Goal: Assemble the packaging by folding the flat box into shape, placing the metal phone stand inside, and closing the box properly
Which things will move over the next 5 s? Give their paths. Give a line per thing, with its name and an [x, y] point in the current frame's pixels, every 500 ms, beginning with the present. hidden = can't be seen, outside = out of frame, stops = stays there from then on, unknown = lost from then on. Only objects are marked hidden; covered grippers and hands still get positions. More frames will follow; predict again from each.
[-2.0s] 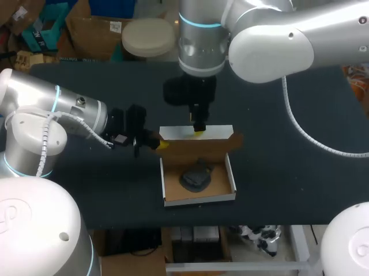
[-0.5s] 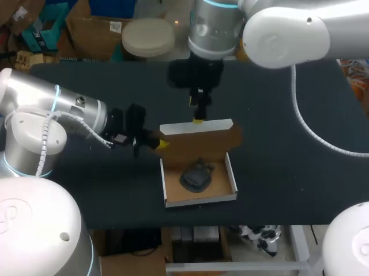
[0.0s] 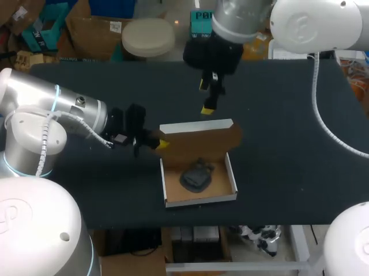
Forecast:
white cardboard box: [199, 163] [198, 164] [199, 169] [201, 173] [201, 174] [200, 175] stops
robot's left gripper: [163, 141] [163, 140] [163, 150] [165, 154] [166, 154] [162, 157] [162, 157] [164, 156] [162, 163] stops
robot's right gripper: [206, 97] [210, 93] [217, 102] [219, 101] [230, 109] [237, 119] [238, 119] [241, 123] [243, 136] [243, 146] [241, 154]

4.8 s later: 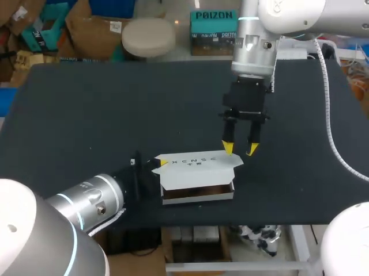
robot's left gripper: [163, 164] [163, 164] [164, 166] [163, 168] [154, 172] [141, 178] [124, 175] [128, 162] [131, 154] [134, 140] [140, 138]
robot's right gripper: [242, 151] [239, 157] [238, 159] [236, 160] [235, 160] [233, 160] [233, 163] stops

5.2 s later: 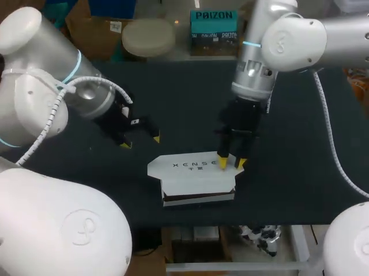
robot's left gripper: [141, 139] [153, 141] [158, 154] [161, 163] [161, 166] [161, 169] [162, 172] [163, 173] [163, 176] [164, 177] [164, 179]
robot's right gripper: [232, 164] [233, 166] [234, 167] [234, 167] [234, 168] [234, 168] [234, 169] [232, 168] [234, 170] [235, 172] [236, 173]

